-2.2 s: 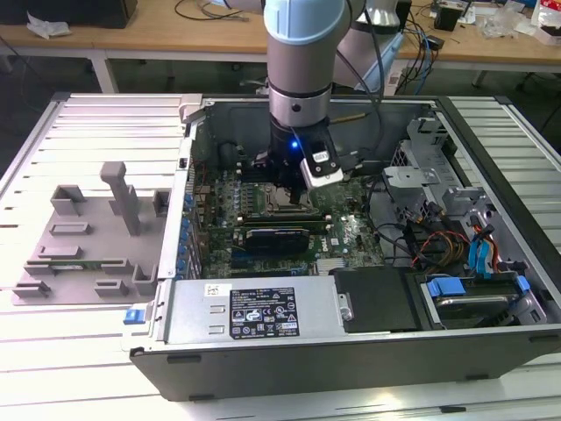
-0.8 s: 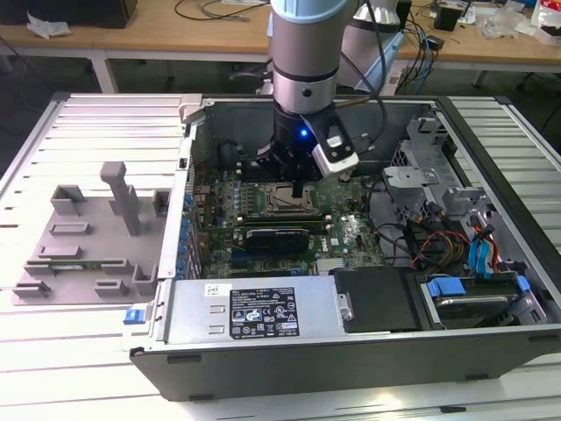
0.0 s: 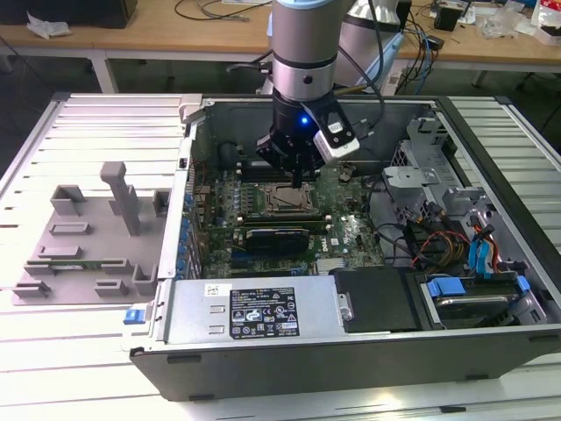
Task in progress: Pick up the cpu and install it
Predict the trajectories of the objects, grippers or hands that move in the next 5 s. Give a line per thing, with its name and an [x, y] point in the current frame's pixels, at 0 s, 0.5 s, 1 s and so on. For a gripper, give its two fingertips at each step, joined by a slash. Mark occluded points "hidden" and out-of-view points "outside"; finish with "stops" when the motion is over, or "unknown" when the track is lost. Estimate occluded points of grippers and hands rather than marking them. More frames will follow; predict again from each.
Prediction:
gripper: [297, 186]/[296, 186] [297, 186]/[296, 186] [297, 186]/[296, 186] [297, 186]/[296, 186] [297, 191]/[296, 191] [295, 194]/[295, 194] [292, 200]/[292, 200] [284, 202]/[284, 202] [278, 205]/[278, 205] [269, 213]/[269, 213] [268, 214]/[268, 214]

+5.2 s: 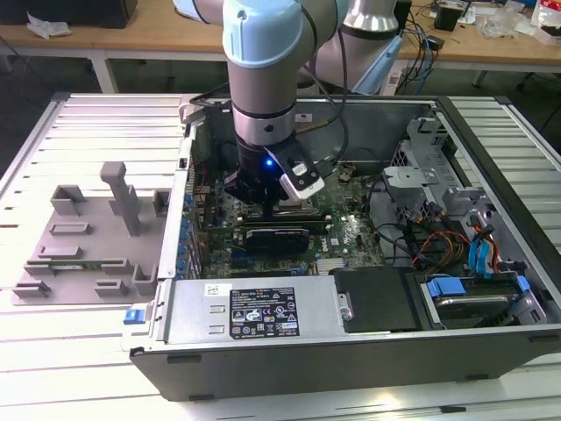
gripper: [268, 215]/[268, 215] [269, 216]/[268, 216] [266, 214]/[266, 214] [264, 212]/[264, 212] [264, 213]/[264, 213] [265, 207]/[264, 207] [264, 208]/[264, 209] [264, 210]/[264, 210] [269, 202]/[268, 202] [286, 196]/[286, 196] [288, 190]/[288, 190]

